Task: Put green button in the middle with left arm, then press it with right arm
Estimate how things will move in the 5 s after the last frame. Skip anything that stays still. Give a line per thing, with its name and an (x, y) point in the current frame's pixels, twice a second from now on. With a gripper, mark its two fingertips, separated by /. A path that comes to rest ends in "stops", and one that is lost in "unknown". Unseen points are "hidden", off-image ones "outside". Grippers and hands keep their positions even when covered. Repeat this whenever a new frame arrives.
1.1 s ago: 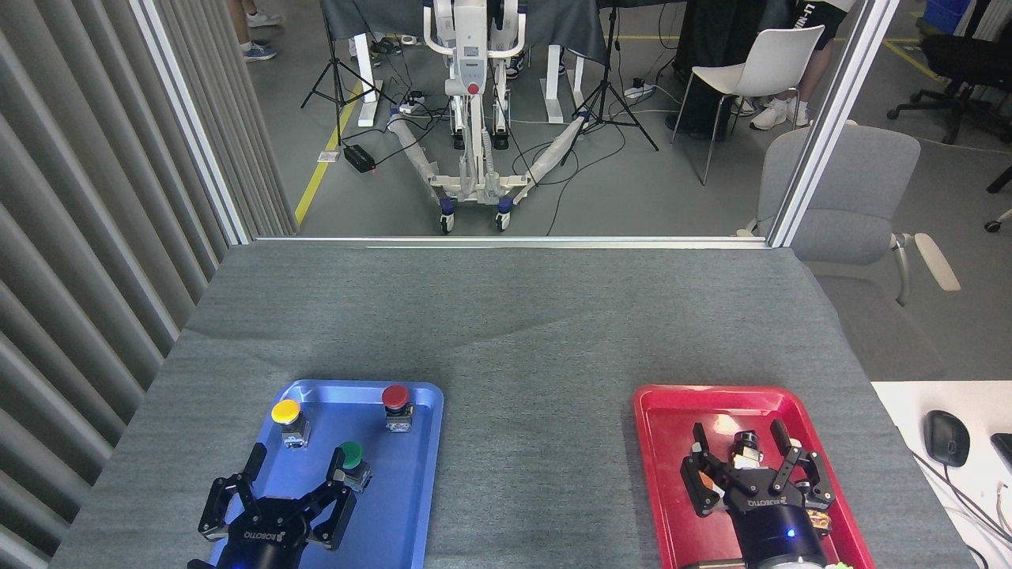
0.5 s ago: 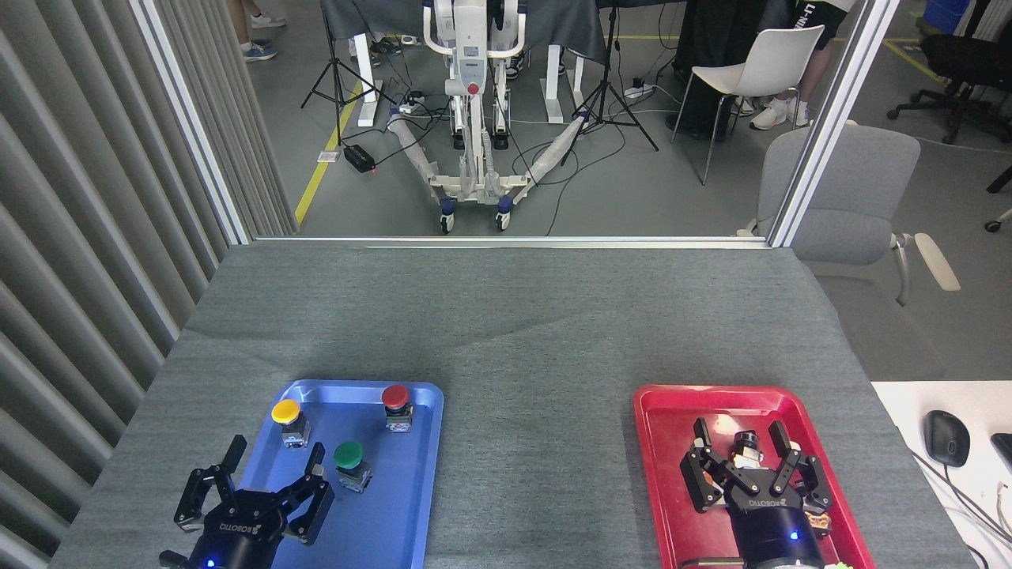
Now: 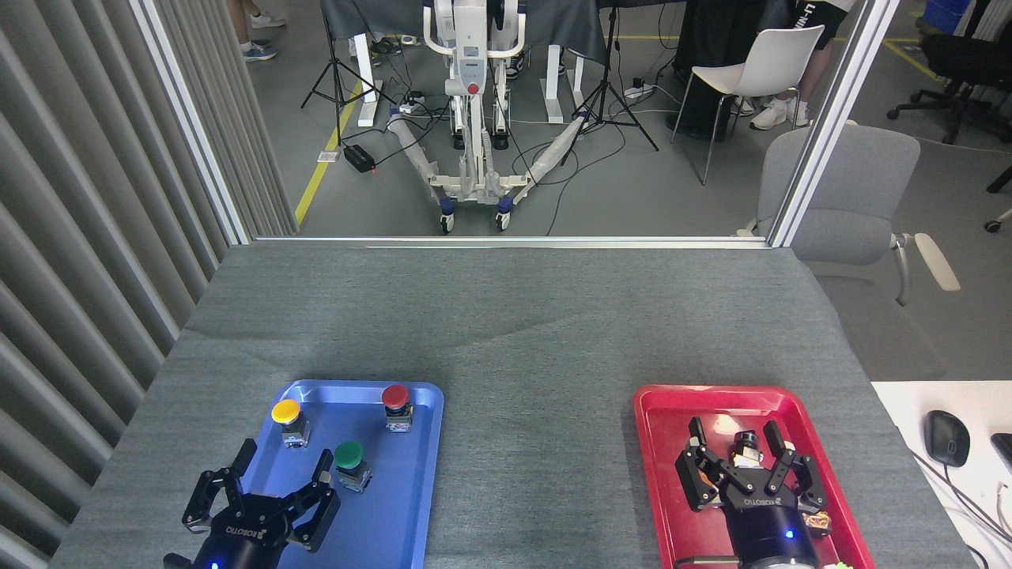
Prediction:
green push button: (351, 466) (351, 466) (351, 466) (351, 466) (351, 466) (352, 466) (355, 468) (408, 442) (508, 439) (545, 455) (538, 463)
robot's left gripper: (252, 437)/(323, 445) (249, 438)/(320, 446) (245, 456)/(315, 461) (291, 484)/(356, 491) (306, 474)/(367, 480) (326, 465)/(385, 474) (355, 458)/(364, 459) (389, 428)/(389, 428) (545, 423)/(545, 423) (549, 446)/(549, 446) (511, 442)/(561, 471)
robot's right gripper: (766, 424)/(697, 422) (757, 416)/(688, 412) (758, 416)/(689, 413) (765, 408)/(695, 408) (760, 431)/(691, 432) (754, 436)/(685, 435) (748, 448)/(678, 440) (719, 447)/(649, 442) (713, 450)/(644, 449) stops

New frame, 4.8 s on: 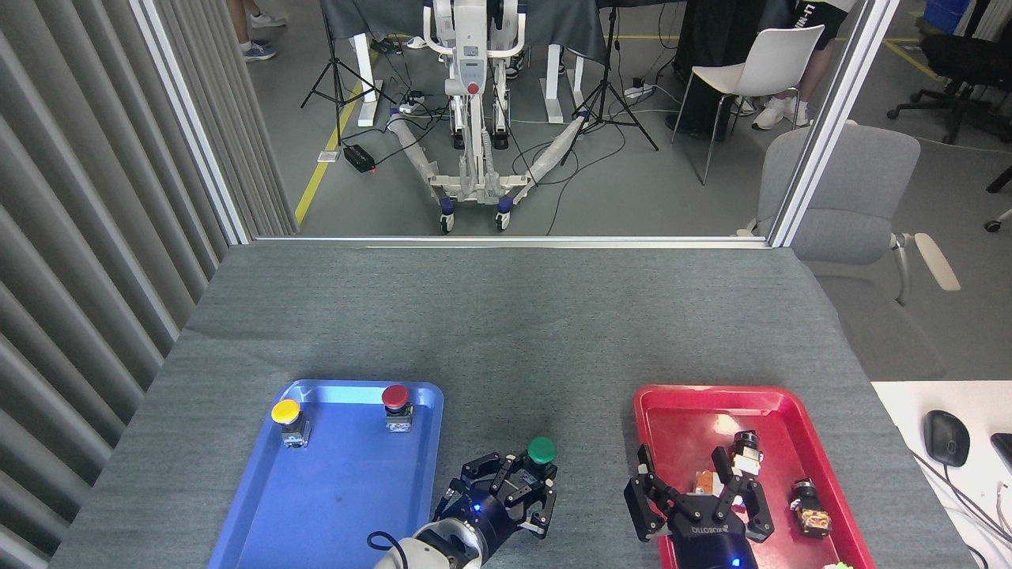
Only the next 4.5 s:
robot's left gripper: (531, 448)/(552, 460) (521, 432)/(572, 462) (368, 428)/(432, 447) (284, 438)/(348, 441) (254, 437)/(319, 436) (252, 438)/(316, 438) (252, 437)/(316, 437) (252, 436)/(317, 436) (262, 437)/(326, 440) (374, 435)/(433, 452)
robot's right gripper: (714, 450)/(646, 448) (706, 449)/(641, 448) (660, 442)/(652, 442) (598, 419)/(598, 419) (539, 422)/(539, 422) (528, 452)/(528, 452) (529, 449)/(529, 449) (564, 412)/(520, 419) (653, 406)/(590, 406) (723, 458)/(656, 456)

